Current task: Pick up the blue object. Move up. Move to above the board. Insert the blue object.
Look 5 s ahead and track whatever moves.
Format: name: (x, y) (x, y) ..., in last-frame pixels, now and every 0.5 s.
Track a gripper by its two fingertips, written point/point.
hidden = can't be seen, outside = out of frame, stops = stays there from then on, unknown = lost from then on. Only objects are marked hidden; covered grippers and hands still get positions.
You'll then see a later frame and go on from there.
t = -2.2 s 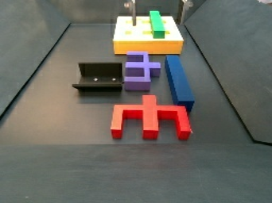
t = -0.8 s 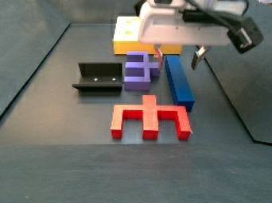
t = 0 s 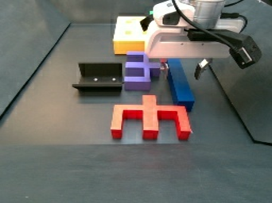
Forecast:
long blue rectangular block: (179, 82) (184, 81) (183, 82) (181, 82) (182, 80) (189, 59) (200, 24) hidden hidden hidden hidden
gripper: (165, 78)/(194, 77) (171, 81)/(190, 80) (173, 80)/(186, 80) (170, 81)/(184, 81) (171, 81)/(184, 81) (174, 65)/(188, 65) (187, 7)/(205, 7) outside outside outside outside

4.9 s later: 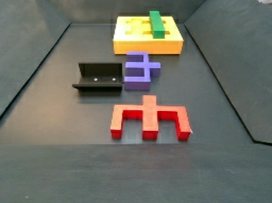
long blue rectangular block: hidden (130, 0) (133, 3) (137, 8) (138, 10) (139, 10) (141, 12) (139, 15) (137, 19) (137, 21) (137, 24)
gripper: outside outside outside (132, 6)/(143, 6) (133, 6)/(143, 7) (134, 7)/(144, 8) (135, 8)/(145, 9) (136, 14)/(145, 14) (132, 21)/(142, 21) stops

